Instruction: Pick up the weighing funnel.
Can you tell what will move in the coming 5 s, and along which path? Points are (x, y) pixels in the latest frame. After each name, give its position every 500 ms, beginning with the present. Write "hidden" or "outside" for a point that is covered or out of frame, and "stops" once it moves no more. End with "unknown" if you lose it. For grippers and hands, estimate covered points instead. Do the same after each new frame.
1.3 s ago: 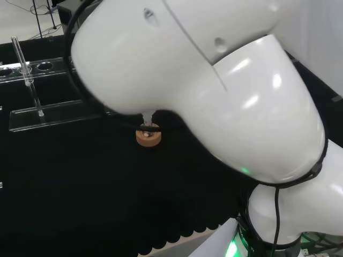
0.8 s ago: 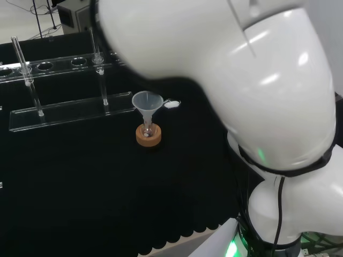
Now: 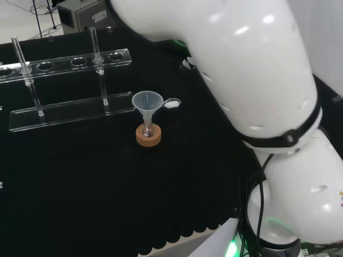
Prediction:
robot's hand: (189, 58) (189, 77) (183, 82) (181, 92) (179, 96) (176, 98) (178, 99) (170, 100) (169, 101) (172, 103) (172, 103)

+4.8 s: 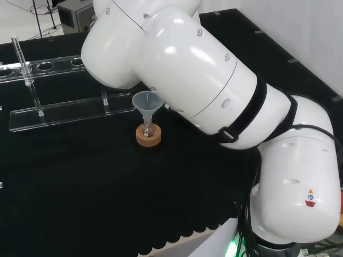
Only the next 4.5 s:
robot's hand: (175, 103) (169, 103) (170, 103) (173, 105) (177, 101) (182, 87) (186, 78) (189, 77) (188, 78) (187, 76)

